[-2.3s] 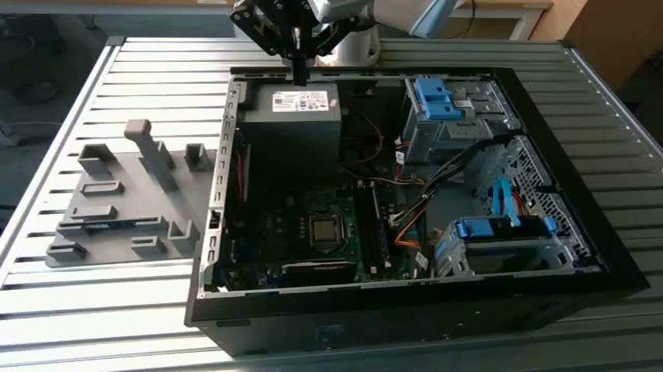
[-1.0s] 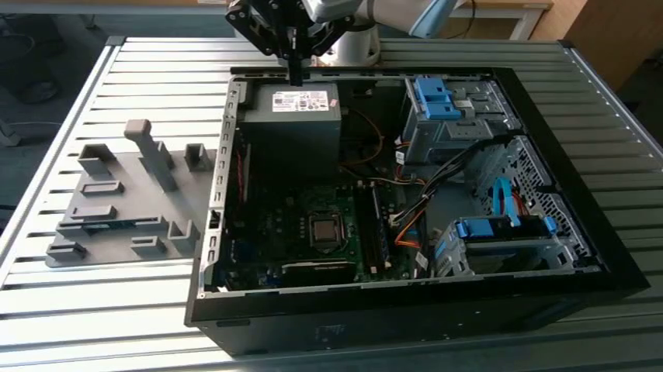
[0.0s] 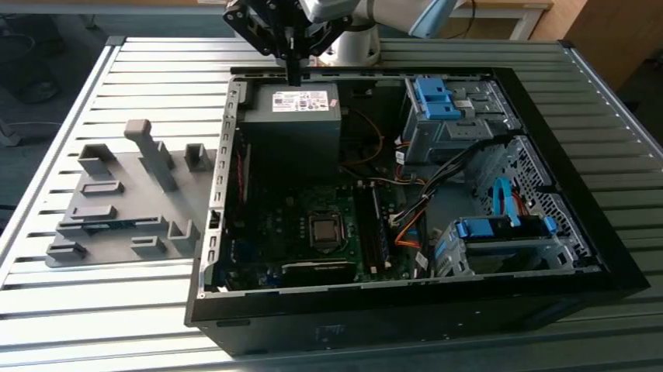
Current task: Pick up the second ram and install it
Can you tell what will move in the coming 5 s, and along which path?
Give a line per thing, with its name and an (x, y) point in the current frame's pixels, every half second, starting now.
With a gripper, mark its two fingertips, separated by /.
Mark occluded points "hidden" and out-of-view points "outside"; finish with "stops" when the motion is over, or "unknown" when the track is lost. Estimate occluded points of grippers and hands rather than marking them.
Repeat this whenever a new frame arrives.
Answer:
gripper: (296, 84)/(295, 84) (295, 84)/(294, 84) (294, 84)/(293, 84) (293, 84)/(293, 84) (292, 84)/(292, 84) (288, 84)/(287, 84) (287, 85)/(286, 85) (286, 85)/(286, 85) (281, 85)/(280, 85) stops

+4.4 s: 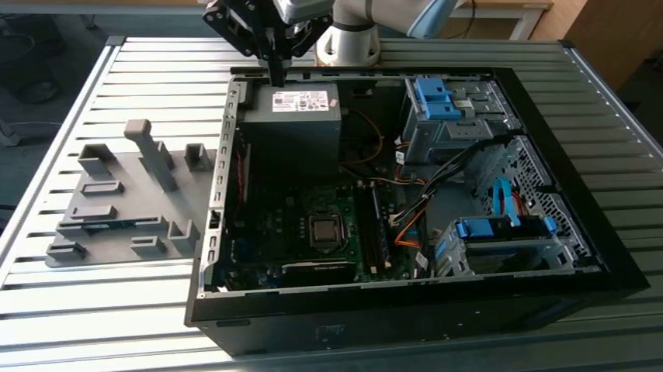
gripper: (280, 85)/(279, 85) (278, 85)/(277, 85) (275, 85)/(274, 85) (273, 86)/(273, 85) (272, 86)/(272, 86) (271, 86)/(271, 86) (270, 86)/(270, 86) stops

